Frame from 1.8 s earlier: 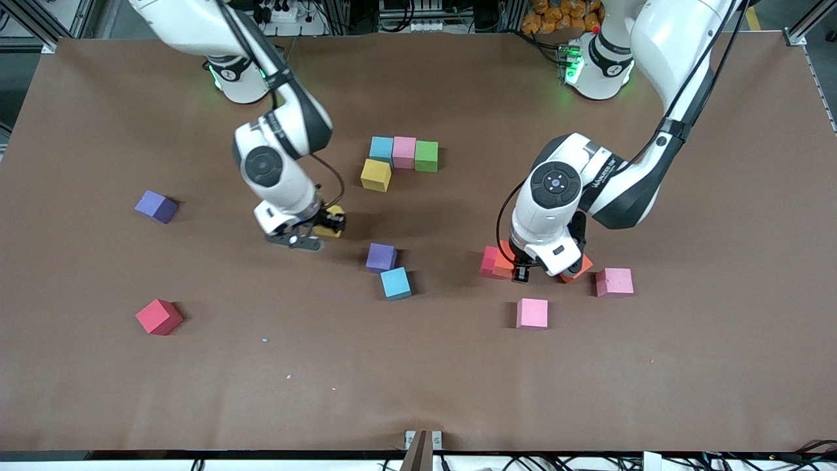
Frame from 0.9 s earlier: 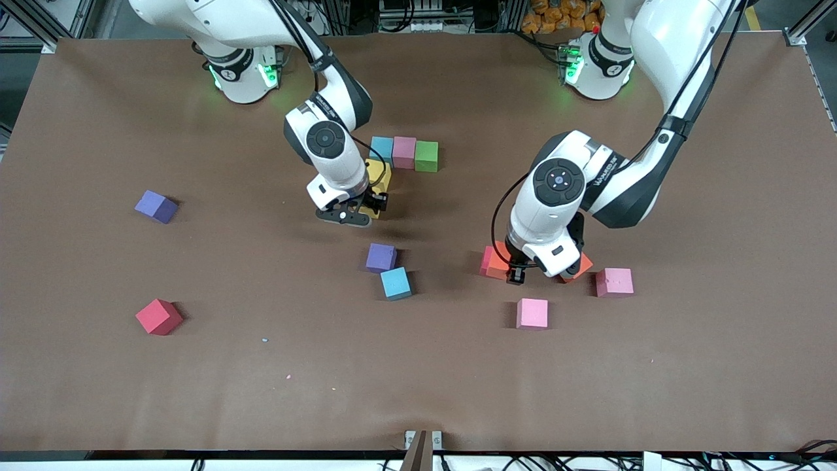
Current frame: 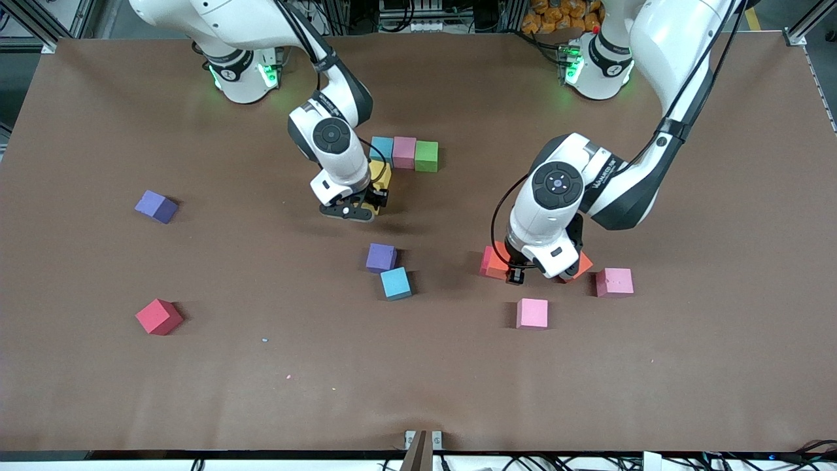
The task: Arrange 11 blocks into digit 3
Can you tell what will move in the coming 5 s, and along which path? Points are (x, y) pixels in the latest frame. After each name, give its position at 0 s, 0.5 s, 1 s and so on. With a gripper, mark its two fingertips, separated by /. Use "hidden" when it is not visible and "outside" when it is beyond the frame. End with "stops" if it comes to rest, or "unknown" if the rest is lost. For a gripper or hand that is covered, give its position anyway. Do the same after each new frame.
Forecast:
orange block: (502, 259) (502, 259) (502, 259) (502, 259) (502, 259) (502, 259) (502, 259) (493, 250) (484, 240) (461, 226) (452, 223)
robot's left gripper: (511, 276)/(514, 255) (511, 276)/(514, 255) (511, 276)/(514, 255) (511, 276)/(514, 255) (511, 276)/(514, 255) (511, 276)/(513, 255) (511, 276)/(513, 255) (507, 273)/(510, 252) (493, 254)/(498, 233) (469, 238)/(474, 217) (460, 233)/(464, 213)
robot's right gripper: (358, 205)/(376, 207) (358, 204)/(376, 206) (358, 204)/(376, 206) (360, 203)/(378, 205) (361, 202)/(379, 204) (362, 201)/(380, 203) (355, 200)/(385, 203) (350, 212)/(383, 216) (347, 235)/(381, 240) (354, 245)/(388, 250) (362, 250)/(395, 255)

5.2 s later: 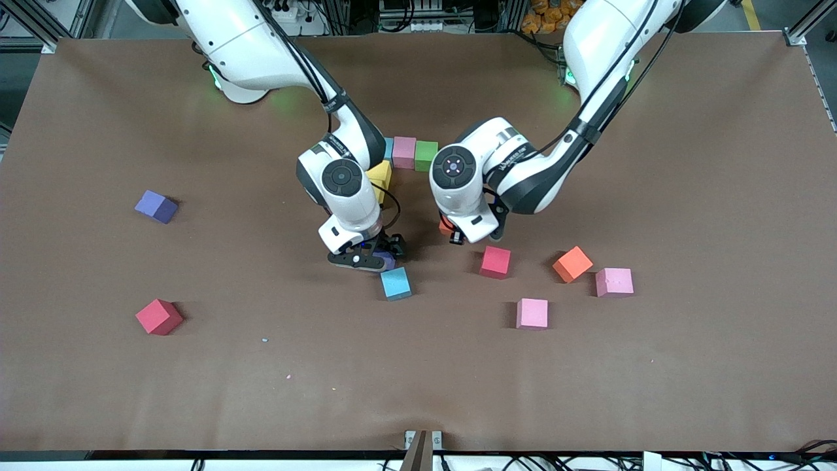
orange block: (451, 224) (475, 239) (475, 239) (453, 231) (423, 214) (407, 216) (397, 212) (393, 206) stops
purple block: (381, 258) (380, 258) (379, 260) (366, 266) (336, 267) (307, 260) (294, 255) (292, 252) (294, 249) (316, 246) (342, 240)
robot's left gripper: (462, 235)/(466, 215) (486, 251)/(488, 230) (484, 251)/(486, 230) (462, 242)/(466, 222) (430, 225)/(434, 206) (413, 230)/(414, 212) (406, 223)/(406, 205) (399, 214)/(400, 197) (399, 220)/(401, 189) (407, 224)/(407, 191) (444, 249)/(446, 214)
robot's right gripper: (361, 252)/(394, 256) (364, 251)/(397, 254) (373, 253)/(394, 255) (358, 254)/(377, 257) (327, 255)/(348, 258) (299, 249)/(320, 251) (278, 241)/(300, 243) (279, 239)/(301, 241) (281, 238)/(304, 239) (295, 238)/(316, 239) (338, 229)/(358, 230)

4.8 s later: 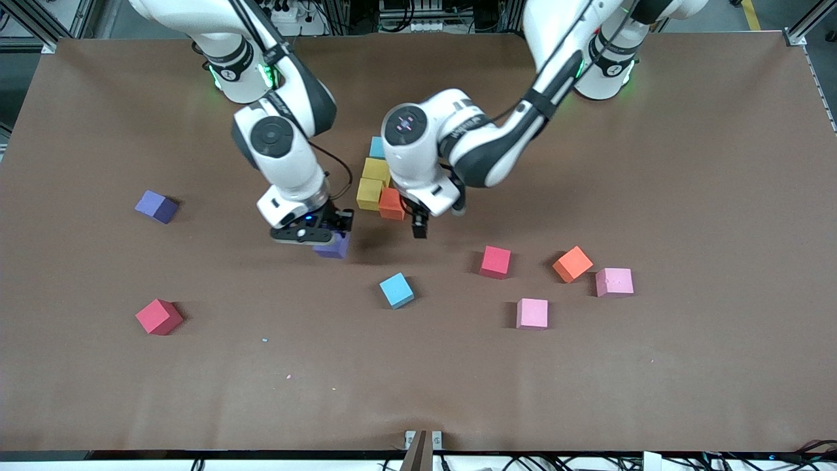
purple block: (332, 243) (356, 235) (357, 230) (360, 224) stops
red block: (494, 262) (494, 262) (494, 262) (494, 262) (494, 262) (494, 262) (494, 262) (487, 256) (471, 240) (452, 221) (437, 209)
robot's left gripper: (423, 233)/(423, 199) (471, 265)/(478, 230) (489, 273)/(499, 239) (491, 280)/(498, 247) (491, 281)/(495, 248) (489, 280)/(494, 247) (493, 280)/(497, 248) (495, 275)/(497, 255) (472, 254)/(473, 234) (454, 234)/(453, 215) (437, 219)/(438, 200)
robot's right gripper: (322, 233)/(342, 235) (349, 225)/(368, 225) (348, 221)/(367, 221) (351, 216)/(370, 215) (354, 214)/(372, 213) (352, 213)/(373, 213) (347, 214)/(378, 215) (346, 217)/(377, 218) (339, 229)/(370, 232) (300, 252)/(333, 255) (273, 262)/(307, 264)

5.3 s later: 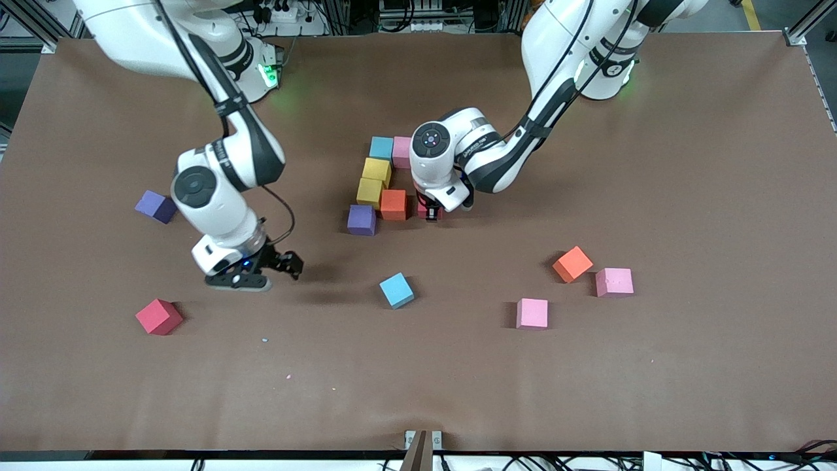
red block: (160, 317) (160, 317) (160, 317) (160, 317) (160, 317) (160, 317) (160, 317) (160, 317) (160, 317) (161, 319) (183, 313)
robot's left gripper: (433, 216)/(433, 197) (425, 213)/(426, 195) (422, 211)/(424, 193) (419, 213)/(421, 195) (418, 216)/(420, 194) (425, 221)/(427, 190) (460, 247)/(462, 213) (513, 281)/(517, 246) (538, 307)/(544, 271) (543, 326)/(545, 290) (538, 330)/(539, 294)
robot's right gripper: (260, 276)/(294, 277) (224, 300)/(260, 298) (182, 313)/(219, 308) (153, 317)/(190, 311) (141, 316)/(178, 312) (141, 319)/(178, 311) (143, 325)/(177, 305) (138, 332)/(171, 308) (138, 335)/(170, 311) (152, 333)/(173, 317) (174, 326)/(191, 316)

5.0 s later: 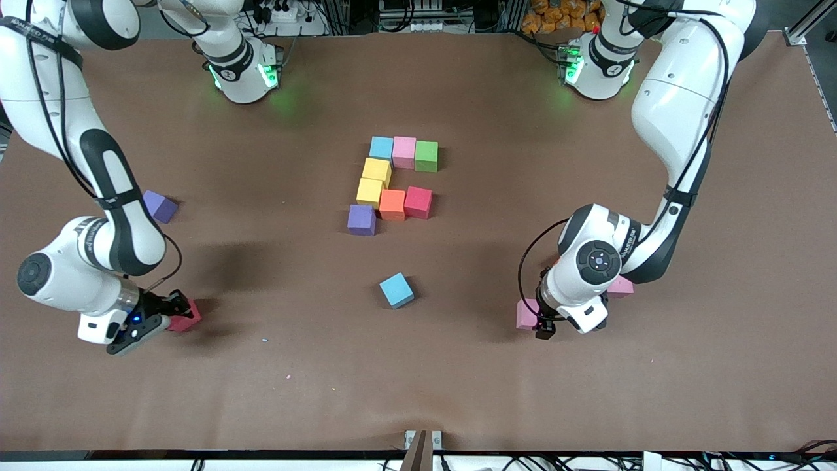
red block: (180, 314) (221, 298) (258, 284) (309, 272) (343, 258) (348, 252) (350, 251) (352, 250) (354, 246) stops
robot's left gripper: (538, 329)/(540, 294) (539, 335)/(540, 300) (536, 334)/(537, 299) (535, 330)/(537, 307) stops
robot's right gripper: (172, 327)/(189, 316) (213, 311)/(230, 304) (246, 294)/(264, 292) (300, 278)/(317, 280) (336, 261)/(353, 265) (340, 256)/(358, 259) (338, 256)/(356, 260) (340, 255)/(358, 259) (343, 252)/(362, 256) stops

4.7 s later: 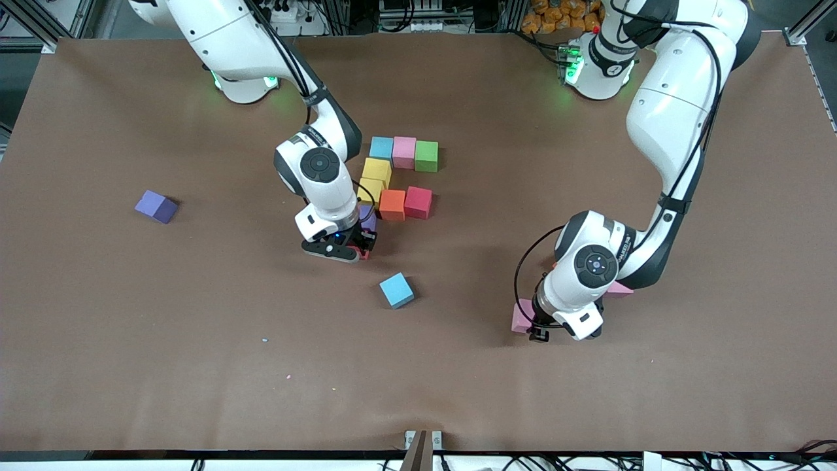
pink block: (527, 317) (527, 317) (527, 317) (519, 310) (497, 295) (455, 270) (426, 258) (412, 257) (398, 257) (390, 256) (387, 254)
robot's left gripper: (532, 333)/(534, 310) (532, 333)/(534, 310) (532, 333)/(534, 310) (532, 330)/(534, 307) (499, 308)/(504, 286) (457, 282)/(466, 260) (429, 268)/(435, 245) (411, 270)/(415, 248) (398, 269)/(402, 249) (392, 268)/(397, 248) (390, 267)/(395, 247)
robot's right gripper: (345, 249)/(363, 253) (346, 247)/(364, 251) (342, 245)/(371, 250) (336, 252)/(369, 259) (315, 247)/(350, 256) (257, 247)/(298, 253) (201, 247)/(243, 248) (142, 235)/(185, 234) (85, 217)/(130, 212) (61, 213)/(109, 209) (40, 206)/(92, 203)

